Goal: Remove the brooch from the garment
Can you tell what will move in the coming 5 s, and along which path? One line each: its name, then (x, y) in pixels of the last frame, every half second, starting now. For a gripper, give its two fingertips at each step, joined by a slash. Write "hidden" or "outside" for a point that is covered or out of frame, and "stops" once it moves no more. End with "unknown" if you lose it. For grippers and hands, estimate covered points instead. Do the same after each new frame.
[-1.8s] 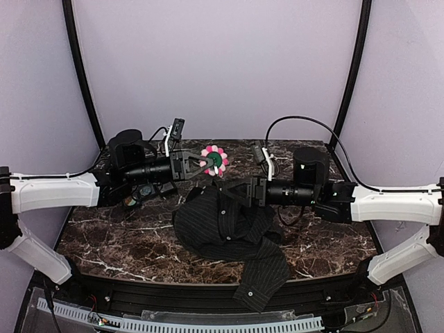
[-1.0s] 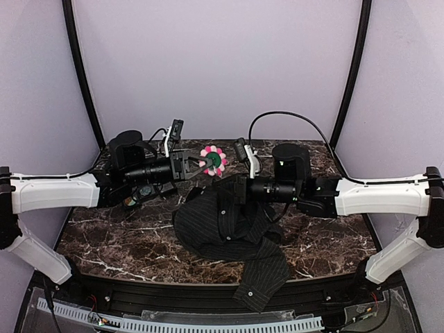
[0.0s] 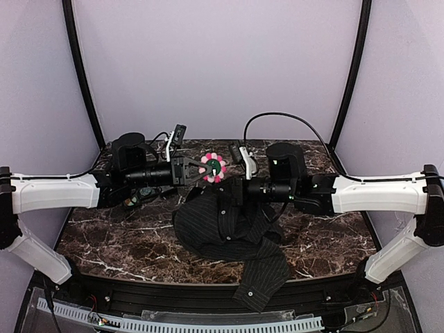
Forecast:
pink flower brooch: (212, 167) (213, 172) (214, 174) (215, 176) (216, 177) (216, 178) (217, 179) (217, 175) stops
left gripper: (212, 168)/(212, 171) (212, 172)/(212, 175) (213, 175)/(213, 178) (213, 177)/(213, 180) (214, 178)/(214, 181) (214, 178)/(214, 181) (214, 179)/(214, 182) (213, 183)/(213, 189) (209, 189)/(213, 199) (210, 189)/(216, 201) (212, 188)/(217, 200)
right gripper: (212, 185)/(212, 187) (216, 179)/(216, 182) (218, 177)/(218, 180) (219, 177)/(219, 180) (219, 177)/(219, 180) (219, 178)/(219, 181) (219, 179)/(219, 182) (219, 175)/(219, 178) (218, 173)/(218, 176) stops

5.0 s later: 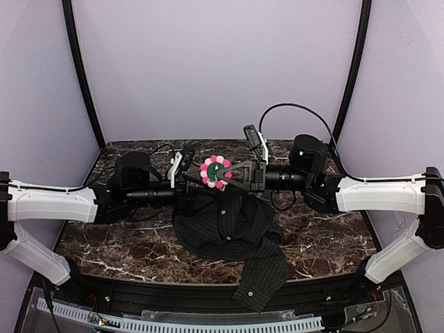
left gripper: (212, 188)/(217, 200) (211, 182)/(216, 195) (216, 182)/(217, 188) (217, 180)/(217, 183) (217, 179)/(217, 182) (217, 179)/(217, 181) (217, 179)/(217, 181) (218, 180)/(218, 183) (216, 184)/(217, 190) (205, 168)/(208, 184) (203, 172)/(208, 191)

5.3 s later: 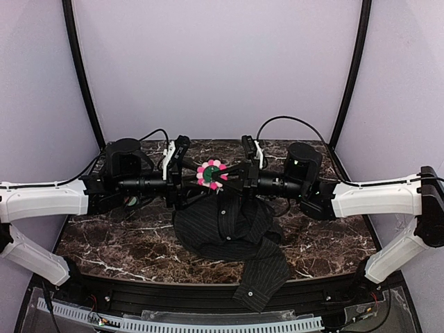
pink flower brooch: (212, 174) (212, 176) (212, 177) (212, 178) (212, 179) (211, 180) (210, 180) (210, 178) (210, 178) (210, 181) (210, 183)
left gripper: (207, 173)/(212, 190) (209, 176)/(212, 188) (212, 180)/(212, 185) (212, 180)/(212, 183) (213, 180)/(213, 183) (212, 178)/(212, 181) (211, 176)/(211, 179) (211, 174)/(211, 177) (211, 174)/(211, 177) (211, 176)/(211, 180) (211, 179)/(211, 182)
right gripper: (213, 173)/(213, 177) (213, 175)/(213, 178) (212, 176)/(212, 179) (212, 176)/(212, 180) (212, 178)/(212, 181) (212, 179)/(212, 182) (212, 179)/(212, 182) (212, 177)/(212, 180) (212, 177)/(212, 181) (212, 180)/(212, 183) (212, 183)/(212, 186)

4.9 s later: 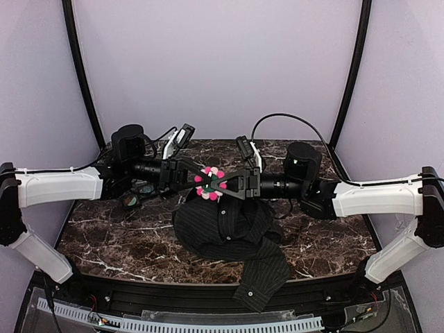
pink flower brooch: (210, 183) (211, 185) (207, 197) (210, 194) (213, 190) (214, 189) (206, 184) (188, 180) (166, 181) (162, 183) hidden
left gripper: (211, 178)/(211, 182) (212, 180)/(212, 183) (218, 184)/(216, 189) (213, 173)/(209, 179) (209, 168)/(204, 176) (208, 179)/(206, 184) (200, 179)/(199, 182) (186, 176)/(185, 180) (169, 179)/(166, 183) (163, 184)/(158, 184) (166, 186)/(159, 185)
right gripper: (212, 182)/(212, 186) (212, 185)/(212, 187) (208, 195)/(208, 199) (212, 193)/(212, 197) (215, 190)/(215, 193) (215, 189)/(215, 192) (226, 181)/(226, 184) (241, 169)/(241, 172) (251, 162)/(252, 166) (252, 167)/(253, 171) (254, 170)/(255, 174)

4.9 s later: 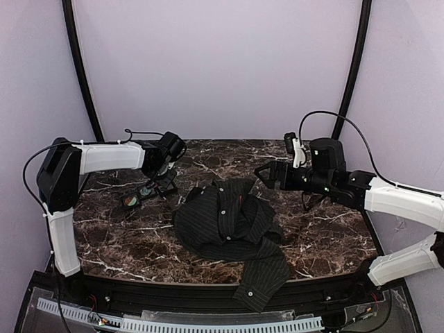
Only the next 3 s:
left gripper: (166, 185)/(159, 185) (168, 186)/(161, 185) (171, 187)/(160, 184) (160, 183)/(148, 178) (128, 167)/(124, 169) (104, 176)/(105, 182) (102, 178)/(104, 185)
right gripper: (254, 170)/(255, 173) (255, 171)/(255, 174) (256, 171)/(256, 175) (268, 167)/(269, 173) (300, 157)/(302, 167) (319, 168)/(318, 184) (327, 168)/(323, 184)

